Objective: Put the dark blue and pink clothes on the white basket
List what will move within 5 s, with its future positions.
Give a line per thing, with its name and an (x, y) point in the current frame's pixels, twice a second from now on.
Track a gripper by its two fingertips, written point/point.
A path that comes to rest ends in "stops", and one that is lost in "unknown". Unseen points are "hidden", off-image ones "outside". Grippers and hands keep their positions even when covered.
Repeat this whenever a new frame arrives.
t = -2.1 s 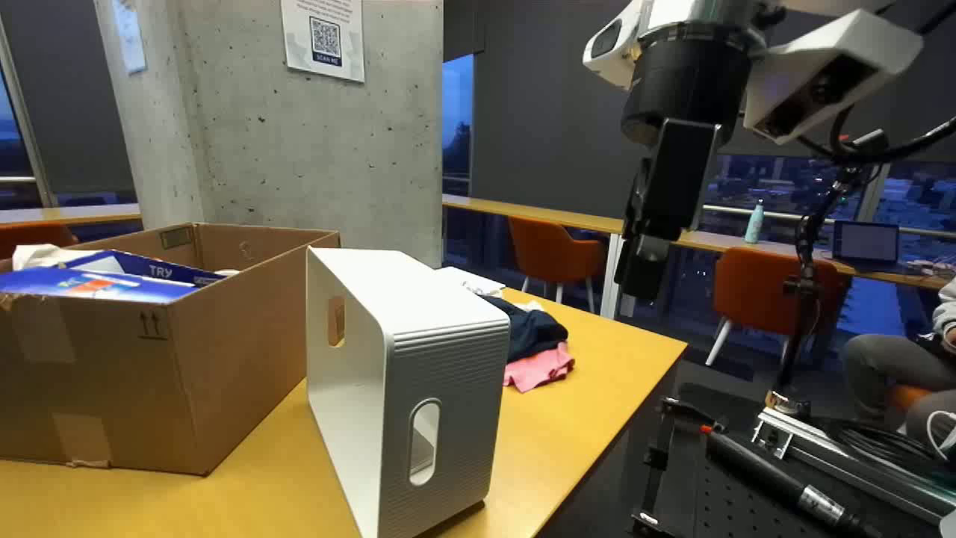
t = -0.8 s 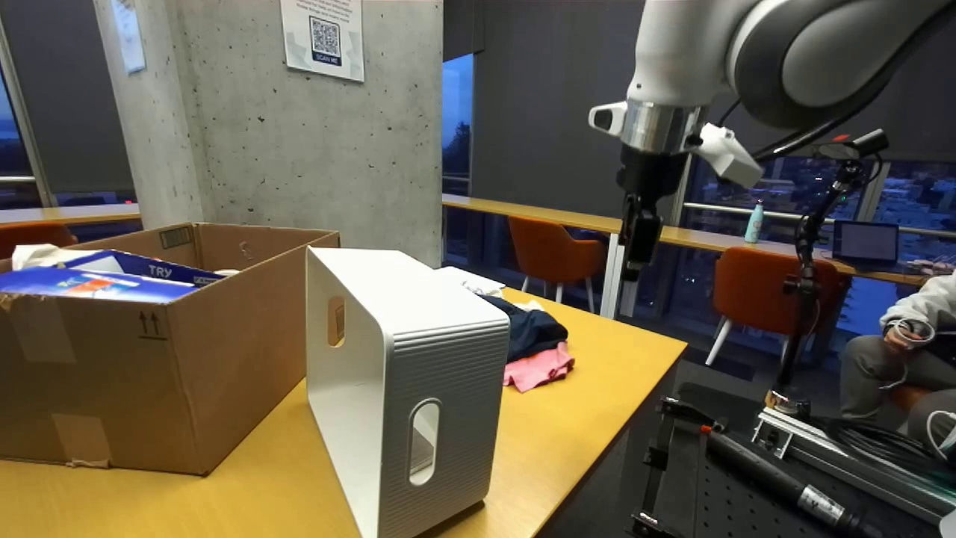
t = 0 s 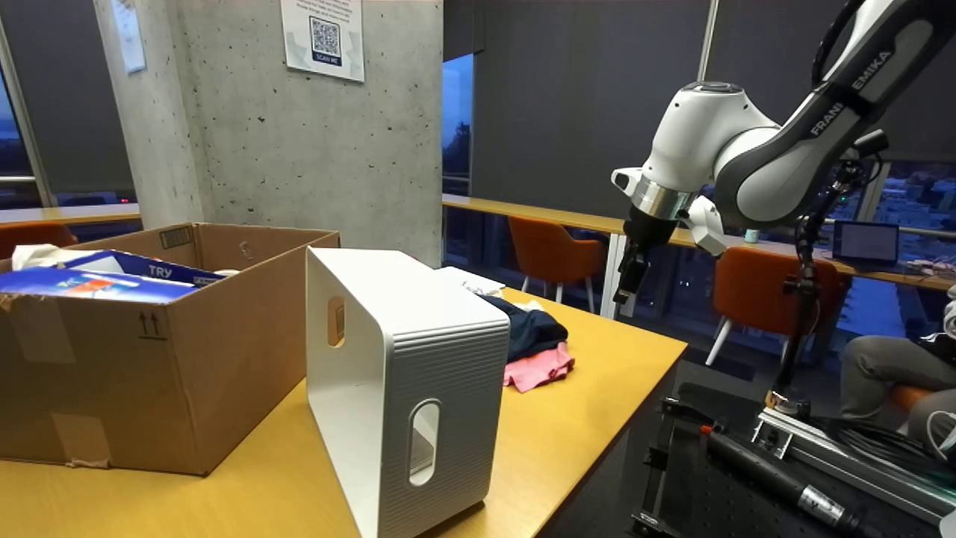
dark blue cloth: (512, 329) (512, 329) (512, 329) (512, 329) (512, 329) (512, 329) (512, 329) (512, 329) (512, 328) (512, 321) (512, 289)
gripper: (621, 272)/(618, 300) (608, 251)/(605, 278) (543, 263)/(538, 287) (532, 251)/(529, 266) (527, 269)/(528, 283) (525, 294)/(529, 309) (558, 302)/(567, 320) (551, 303)/(559, 325) (542, 314)/(547, 331) (542, 317)/(543, 321) (531, 265)/(531, 268)

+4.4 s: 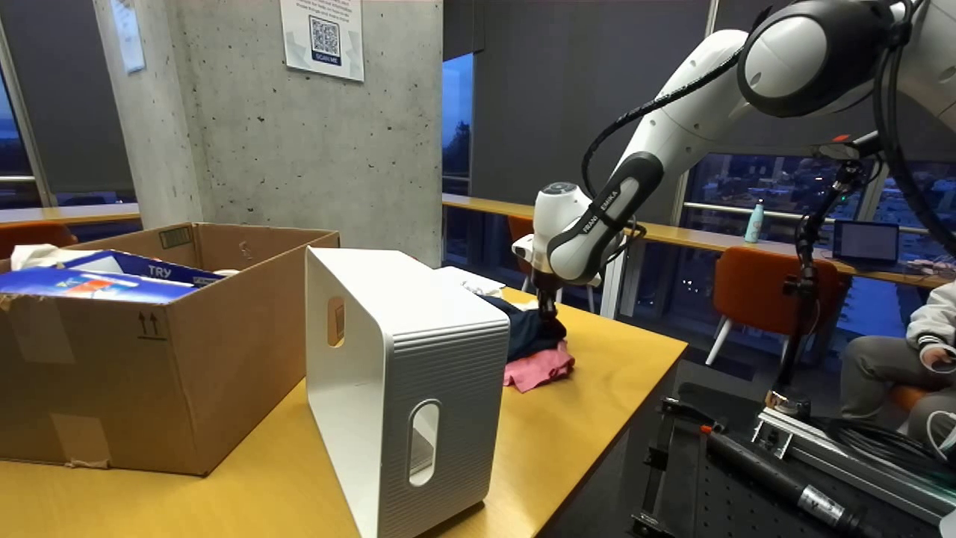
dark blue cloth: (512, 327) (512, 295) (511, 263) (497, 228) (474, 207) (452, 190) (415, 185) (370, 184) (326, 183) (316, 240) (319, 319)
gripper: (542, 317)/(543, 324) (533, 282)/(534, 285) (527, 197)/(527, 200) (509, 146)/(508, 148) (479, 112)/(478, 114) (461, 77)/(460, 79) (417, 113)/(416, 116) (361, 78)/(359, 80) (325, 82)/(323, 83) (309, 101)/(305, 107) (341, 98)/(335, 112)

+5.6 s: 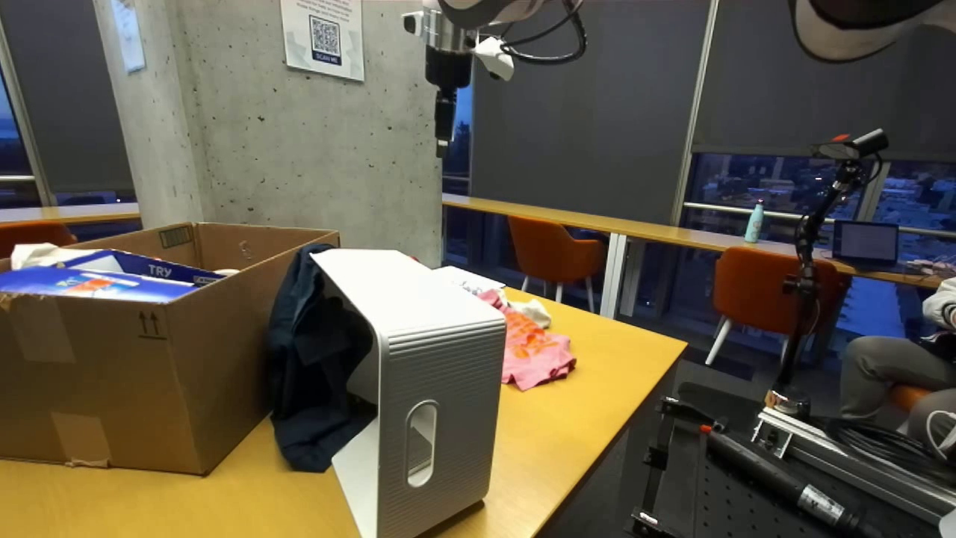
pink cloth with orange print: (518, 348) (518, 348) (518, 348) (518, 348) (518, 348) (518, 348) (518, 348) (516, 343) (515, 338) (505, 311) (491, 273)
gripper: (444, 136)/(442, 156) (507, 164)/(503, 184) (514, 225)/(506, 244) (496, 262)/(487, 279) (506, 285)/(498, 301) (515, 295)/(507, 312) (512, 298)/(503, 316) (503, 299)/(496, 314) (498, 304)/(496, 308) (494, 271)/(494, 272) (486, 208)/(485, 209)

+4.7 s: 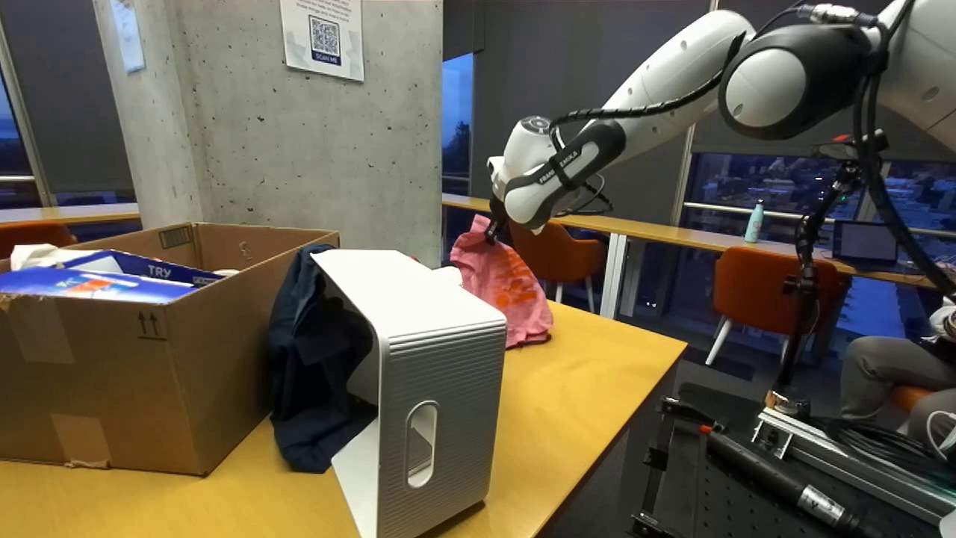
pink cloth with orange print: (497, 291) (486, 256) (471, 226) (443, 215) (418, 219) (396, 226) (381, 233) (375, 242) (370, 246) (354, 240) (335, 242)
gripper: (491, 240)/(490, 241) (487, 181)/(486, 183) (470, 123)/(469, 125) (436, 123)/(435, 125) (401, 126)/(400, 128) (360, 136)/(359, 138) (345, 167)/(344, 168) (339, 199)/(338, 200) (337, 219)/(337, 221) (310, 195)/(309, 196) (273, 212)/(272, 214)

